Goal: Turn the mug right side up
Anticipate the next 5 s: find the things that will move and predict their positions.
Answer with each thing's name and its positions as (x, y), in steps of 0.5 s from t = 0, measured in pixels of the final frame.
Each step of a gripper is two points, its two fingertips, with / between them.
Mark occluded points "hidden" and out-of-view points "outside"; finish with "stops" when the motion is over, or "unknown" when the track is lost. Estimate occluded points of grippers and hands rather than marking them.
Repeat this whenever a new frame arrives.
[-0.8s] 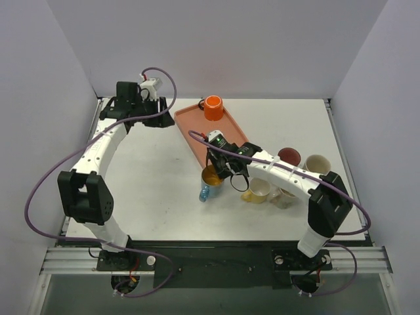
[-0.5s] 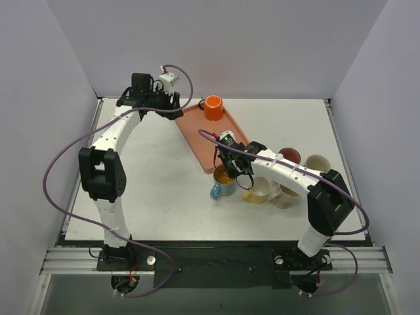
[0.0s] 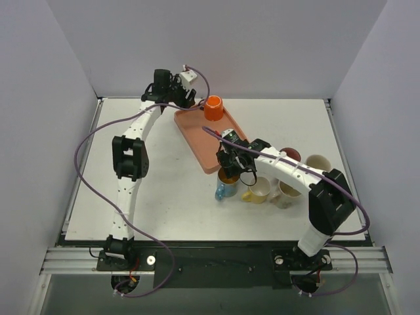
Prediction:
orange mug: (213, 108) (213, 108) (215, 109) (216, 110) stops
robot's left gripper: (186, 94)/(195, 103) (189, 99)/(197, 110) (198, 99)/(205, 111) (204, 106)/(209, 118) (195, 80)/(204, 89) (195, 92)/(204, 100) (196, 101)/(203, 109) (199, 94)/(205, 107) (205, 110)/(209, 118) (207, 111)/(209, 117) (207, 114)/(208, 114)
robot's right gripper: (228, 175)/(239, 169) (228, 168)/(244, 160) (231, 169)/(247, 161) (234, 171)/(250, 163) (234, 171)/(250, 163) (234, 174)/(250, 166) (236, 175)/(252, 167) (237, 174)/(253, 165) (238, 173)/(254, 164) stops

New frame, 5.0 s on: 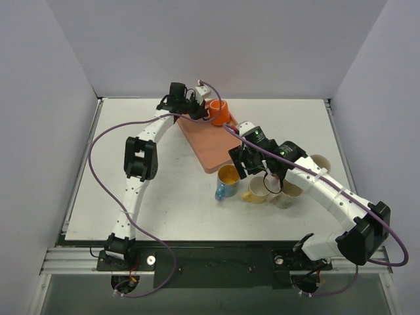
orange mug: (219, 112) (211, 106) (224, 106) (236, 106) (241, 123) (248, 146) (252, 149) (251, 157) stops
robot's left gripper: (207, 114)/(208, 114) (203, 115)/(204, 114) (215, 112)/(215, 111) (230, 121)/(230, 119) (220, 130)/(223, 124) (204, 140)/(213, 133) (189, 132)/(202, 132) (184, 131)/(197, 131) (183, 130)/(196, 130) (136, 123)/(153, 125) (110, 166)/(129, 160)
robot's right gripper: (240, 171)/(256, 162) (239, 149)/(256, 143) (238, 115)/(256, 109) (244, 105)/(256, 102) (249, 117)/(252, 117) (259, 145)/(261, 145) (261, 154)/(264, 154) (261, 162)/(263, 162) (257, 154)/(266, 154) (281, 137)/(309, 138) (302, 175)/(329, 182)

